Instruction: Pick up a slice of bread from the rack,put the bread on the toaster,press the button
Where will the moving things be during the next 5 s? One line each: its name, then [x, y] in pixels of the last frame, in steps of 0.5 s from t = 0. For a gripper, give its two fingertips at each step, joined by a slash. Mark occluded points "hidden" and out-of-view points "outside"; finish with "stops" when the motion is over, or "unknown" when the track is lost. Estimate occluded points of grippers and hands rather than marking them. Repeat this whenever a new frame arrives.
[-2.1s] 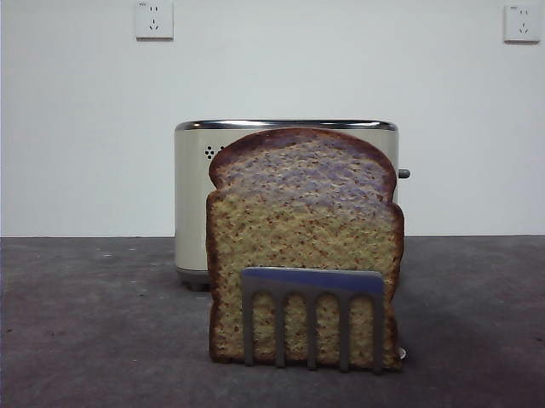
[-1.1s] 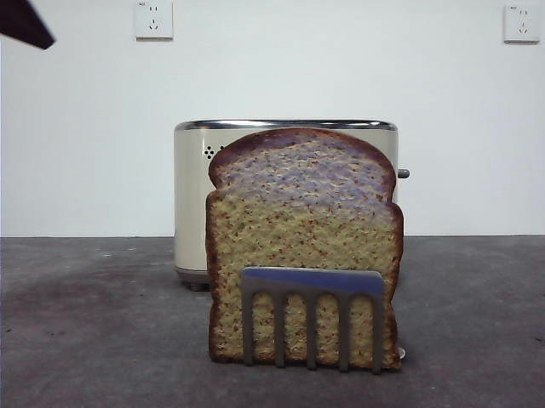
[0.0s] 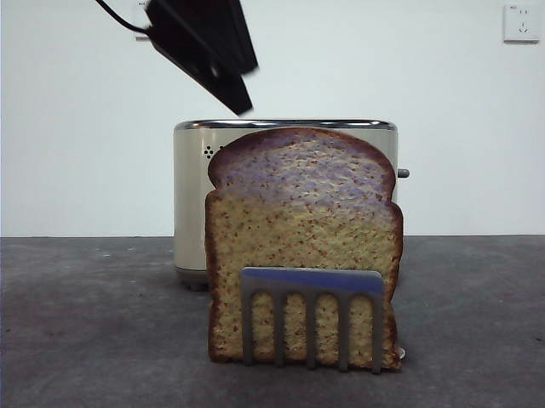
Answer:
slice of bread: [304, 252] [304, 252] [308, 231] [312, 109] [288, 4] [277, 35] [287, 94] [283, 140] [287, 143] stops
left gripper: [250, 69]/[244, 110] [279, 156]/[267, 161] [284, 156]/[280, 155] [294, 75]/[290, 76] outside outside [274, 59]/[272, 58] [272, 106]/[270, 104] [274, 111]/[269, 110] outside outside
right gripper: outside outside outside outside outside outside outside outside outside [510, 60]/[513, 65] [429, 116]/[431, 120]

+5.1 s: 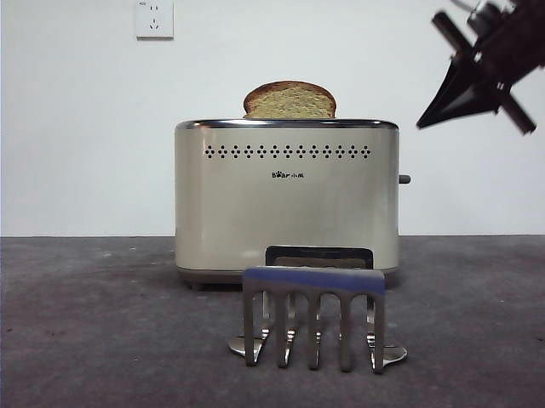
slice of bread: [290, 142] [290, 143] [290, 153] [290, 171] [290, 173] [290, 173] [290, 173] [290, 162] [290, 139] stops
grey toaster lever: [404, 179] [404, 181] [404, 191] [404, 210] [404, 215] [404, 216] [404, 213] [404, 198] [404, 178] stops
right gripper: [417, 124]/[420, 127] [403, 172]/[405, 175] [398, 178]/[400, 183] [398, 199]/[400, 204] [397, 204]/[400, 208] [397, 204]/[400, 209] [397, 201]/[400, 206] [401, 176]/[403, 179] [410, 118]/[413, 121] outside outside

